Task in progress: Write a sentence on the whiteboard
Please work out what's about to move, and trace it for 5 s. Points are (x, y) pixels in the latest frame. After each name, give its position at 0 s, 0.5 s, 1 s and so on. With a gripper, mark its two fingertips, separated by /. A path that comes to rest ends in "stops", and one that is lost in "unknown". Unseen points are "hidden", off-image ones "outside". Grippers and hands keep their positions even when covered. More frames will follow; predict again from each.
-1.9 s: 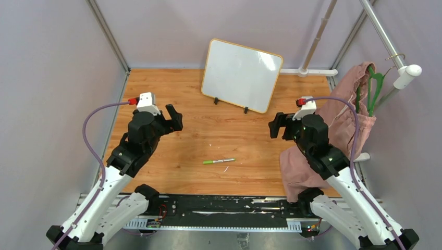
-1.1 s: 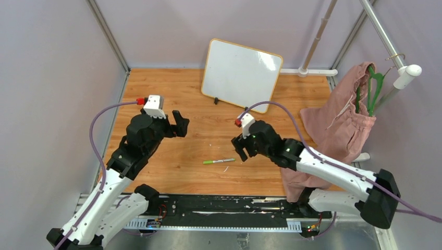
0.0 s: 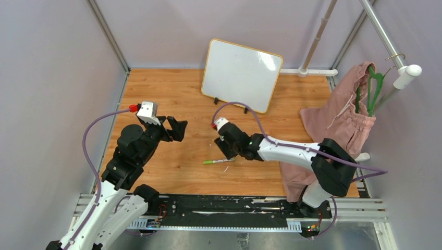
yellow-framed whiteboard: (241, 76) (241, 76) (241, 76) (241, 76) (241, 76) (241, 76) (241, 81) (240, 93) (225, 104) (219, 109) (220, 109)
robot's right gripper: (225, 151)/(232, 144) (244, 117)/(254, 118) (243, 112)/(252, 113) (245, 114)/(252, 115) (244, 111)/(251, 113) (246, 111)/(248, 112) (247, 115)/(249, 115) (251, 129)/(253, 129) (240, 139)/(243, 138) stops

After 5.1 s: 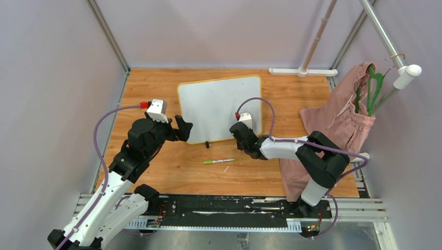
white marker pen: (220, 161) (220, 161) (220, 161) (220, 161) (221, 163) (226, 164) (230, 163) (235, 160) (234, 154) (228, 147) (217, 140)
green marker cap: (208, 162) (208, 162) (208, 162) (208, 163) (209, 162) (217, 155) hidden (229, 148) (227, 143) (222, 134) (211, 126)
robot's left gripper: (172, 119)/(192, 123) (172, 119)/(191, 122) (169, 119)/(189, 122) (166, 118)/(186, 121) (165, 118)/(186, 121) (165, 118)/(186, 121) (166, 118)/(186, 121) (166, 118)/(186, 121) (190, 116)/(203, 123) (207, 119)/(213, 127) (209, 121)/(212, 130)
robot's right gripper: (240, 141)/(243, 141) (245, 151)/(256, 148) (234, 165)/(240, 158) (216, 164)/(221, 155) (218, 167)/(221, 161) (227, 165)/(227, 164) (229, 164)/(229, 164) (235, 162)/(235, 162) (236, 153)/(236, 153) (227, 145)/(227, 145) (215, 139)/(215, 139)

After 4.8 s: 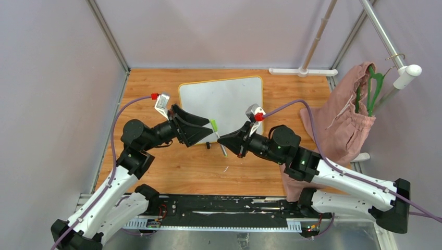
white marker pen: (220, 139) (213, 142) (212, 142) (211, 142) (209, 142) (209, 142) (209, 142) (217, 145) (236, 147) (274, 144) (288, 147)
green marker cap: (214, 126) (206, 127) (205, 127) (205, 127) (203, 127) (202, 127) (202, 127) (200, 121) (205, 120) (226, 133) hidden
robot's left gripper: (209, 121)/(212, 129) (209, 122)/(211, 128) (209, 124)/(210, 127) (210, 126)/(210, 127) (207, 125)/(207, 126) (207, 125)/(207, 126) (206, 125)/(206, 126) (206, 121)/(206, 122) (203, 112)/(204, 113) (233, 138)/(235, 139) (246, 145)/(247, 146)
robot's right gripper: (218, 139)/(218, 139) (212, 141)/(212, 141) (211, 142)/(211, 142) (210, 142)/(210, 142) (205, 152)/(213, 136) (200, 148)/(207, 135) (200, 140)/(203, 136) (207, 142)/(207, 142) (230, 142)/(230, 142) (274, 137)/(274, 137) (285, 140)/(285, 140)

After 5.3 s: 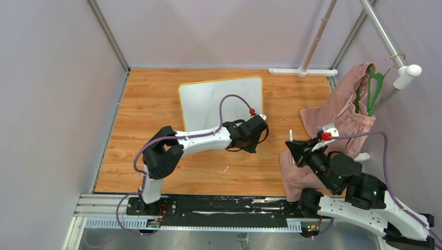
white marker pen: (292, 147) (293, 148) (293, 148) (292, 148) (285, 147) (257, 148) (233, 154) (231, 161) (229, 162) (228, 162) (225, 158)
robot's left gripper: (252, 148)/(253, 148) (249, 159)/(250, 159) (247, 159)/(251, 160) (247, 158)/(253, 160) (241, 145)/(254, 148) (203, 123)/(218, 133) (205, 135)/(211, 155) (204, 142)/(207, 165) (219, 142)/(221, 158) (222, 147)/(222, 154) (225, 152)/(225, 155)
robot's right gripper: (289, 140)/(289, 140) (290, 141)/(290, 141) (290, 141)/(290, 141) (289, 141)/(289, 141) (284, 141)/(285, 141) (251, 142)/(251, 142) (216, 150)/(216, 149) (222, 160)/(222, 160) (220, 162)/(220, 162) stops

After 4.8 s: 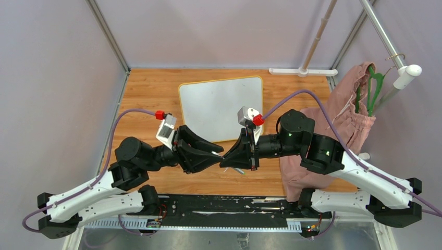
white marker pen: (228, 162) (222, 154) (218, 138) (218, 131) (213, 125) (214, 126) (220, 126) (222, 125) (218, 125) (243, 127) (257, 135)
robot's left gripper: (224, 148)/(224, 156) (223, 151)/(223, 152) (203, 128)/(203, 128) (205, 123)/(205, 124) (194, 117)/(193, 118) (197, 118)/(197, 118) (203, 118)/(203, 118) (204, 117)/(204, 117) (207, 115)/(199, 122) (168, 109)/(179, 117) (160, 113)/(181, 113)
robot's right gripper: (220, 163)/(220, 162) (219, 163)/(219, 160) (225, 158)/(227, 139) (214, 136)/(218, 121) (210, 129)/(213, 118) (210, 130)/(213, 117) (210, 127)/(212, 119) (209, 124)/(210, 121) (210, 124)/(211, 122) (241, 123)/(242, 122) (249, 135)/(250, 134)

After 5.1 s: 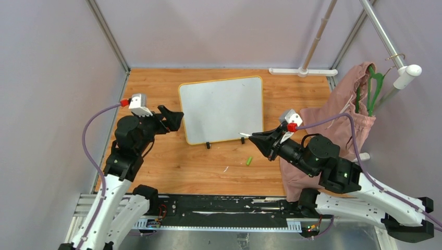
white marker pen: (258, 138) (247, 142) (244, 139) (245, 138) (251, 137) (246, 138) (243, 138) (240, 138) (234, 137) (227, 133) (218, 130)
robot's left gripper: (165, 114)/(182, 112) (171, 114)/(179, 108) (166, 103)/(174, 98) (159, 102)/(170, 95) (163, 95)/(170, 94) (152, 102)/(156, 99) (171, 101)/(175, 100) (175, 101)/(179, 100) (181, 98)/(184, 98) stops
robot's right gripper: (249, 136)/(251, 134) (238, 139)/(239, 137) (234, 137)/(236, 135) (238, 136)/(239, 134) (243, 136)/(244, 134) (237, 137)/(239, 135) (234, 137)/(236, 135) (230, 135)/(232, 134) (224, 134)/(225, 132) (217, 128)/(219, 126) (206, 120)/(208, 118)

